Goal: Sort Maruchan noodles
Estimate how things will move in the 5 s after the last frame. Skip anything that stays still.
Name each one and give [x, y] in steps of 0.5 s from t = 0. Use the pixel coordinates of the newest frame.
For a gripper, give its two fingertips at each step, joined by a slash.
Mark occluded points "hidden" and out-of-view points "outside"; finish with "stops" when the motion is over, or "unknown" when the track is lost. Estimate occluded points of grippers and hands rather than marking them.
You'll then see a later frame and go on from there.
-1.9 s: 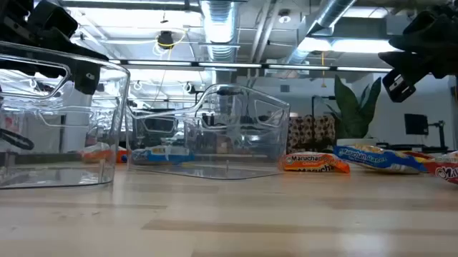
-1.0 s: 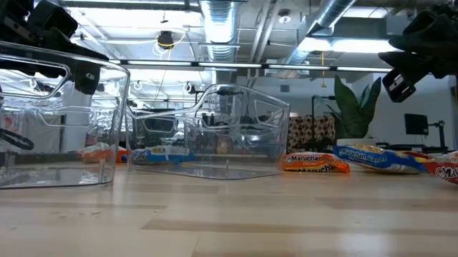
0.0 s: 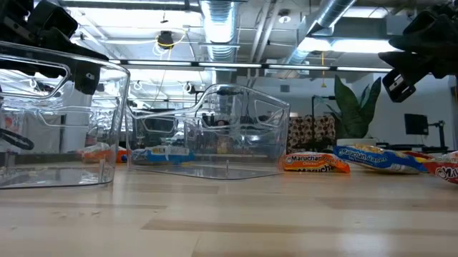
robot's left gripper: [105, 61]/[105, 61] [105, 61]/[105, 61] [105, 61]/[105, 61] [105, 61]/[105, 61] [105, 61]/[105, 61] [105, 61]/[105, 61] [105, 61]/[105, 61] [105, 61]/[105, 61] [105, 61]/[105, 61] [111, 59]/[111, 59] [129, 51]/[129, 48]

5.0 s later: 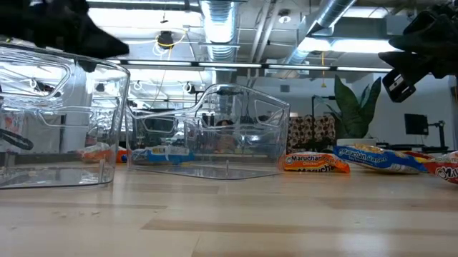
robot's left gripper: [129, 51]/[129, 48] [134, 109]/[141, 108] [137, 143]/[145, 139] [137, 149]/[146, 145] [140, 150]/[149, 146] [140, 146]/[148, 144] [145, 158]/[152, 156] [136, 128]/[136, 128] [134, 111]/[135, 110] [139, 137]/[148, 133] [139, 155]/[150, 150]

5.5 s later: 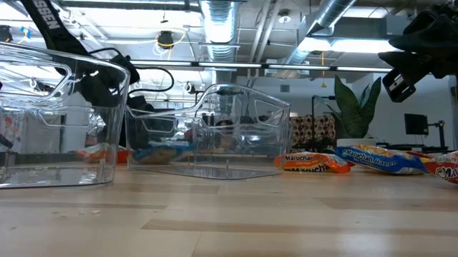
blue soy sauce ramen packet: [162, 153] [145, 143] [127, 147] [118, 151] [118, 151] [118, 150] [129, 112] [99, 48] [60, 103] [50, 157] [50, 157]
robot's left gripper: [144, 150]/[144, 150] [140, 112]/[140, 112] [137, 84]/[137, 84] [125, 110]/[127, 109] [119, 136]/[129, 134] [120, 140]/[120, 140] [137, 94]/[137, 94] [114, 9]/[114, 9] [94, 5]/[94, 5] [103, 7]/[103, 7] outside

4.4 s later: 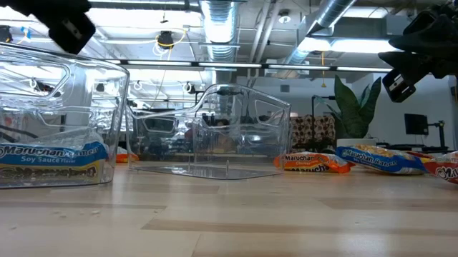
robot's left gripper: [92, 5]/[92, 5] outside outside outside outside outside outside [125, 17]/[112, 15] outside outside outside
robot's right gripper: [393, 43]/[381, 56] [393, 43]/[381, 56] [393, 43]/[381, 56] [393, 43]/[381, 56] [393, 43]/[381, 56] [393, 43]/[381, 56] [392, 39]/[381, 52] outside outside outside/[308, 10] [446, 135]/[452, 139]

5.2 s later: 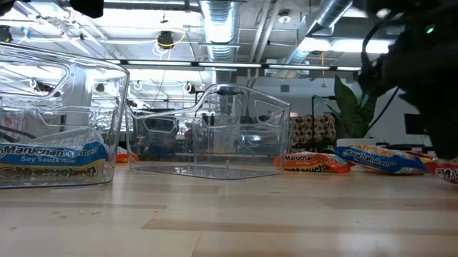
red ramen packet: [453, 170] [454, 171] [455, 173] [453, 167] [415, 164] [390, 163] [390, 163] [400, 164] [417, 165] [430, 166] [435, 165]
clear plastic bin: [210, 133] [210, 133] [210, 133] [210, 133] [210, 133] [210, 133] [210, 133] [218, 133] [243, 135] [252, 135] [258, 135]
robot's right gripper: [442, 160]/[450, 160] [433, 142]/[439, 140] [442, 179]/[446, 173] [437, 181]/[437, 181] [356, 73]/[356, 73] [324, 81]/[328, 82] [323, 153]/[331, 142] [332, 169]/[341, 158] [354, 169]/[364, 158] [371, 162]/[379, 151] [389, 156]/[389, 155]

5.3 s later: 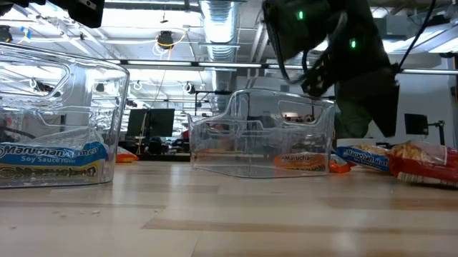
red ramen packet: [437, 164] [437, 164] [437, 164] [432, 164] [410, 140] [380, 102] [327, 72] [271, 87] [261, 136] [263, 149] [263, 156]
robot's left gripper: outside outside outside outside outside outside outside outside [109, 18]/[99, 12] stops
robot's right gripper: [393, 134]/[393, 134] [453, 119]/[449, 114] [445, 126]/outside [422, 166]/[446, 170] [433, 172]/[434, 172] [399, 94]/[399, 94] [310, 34]/[310, 34] [266, 65]/[266, 65] [259, 114]/[261, 114] [286, 79]/[297, 82] [394, 113]/[405, 109]

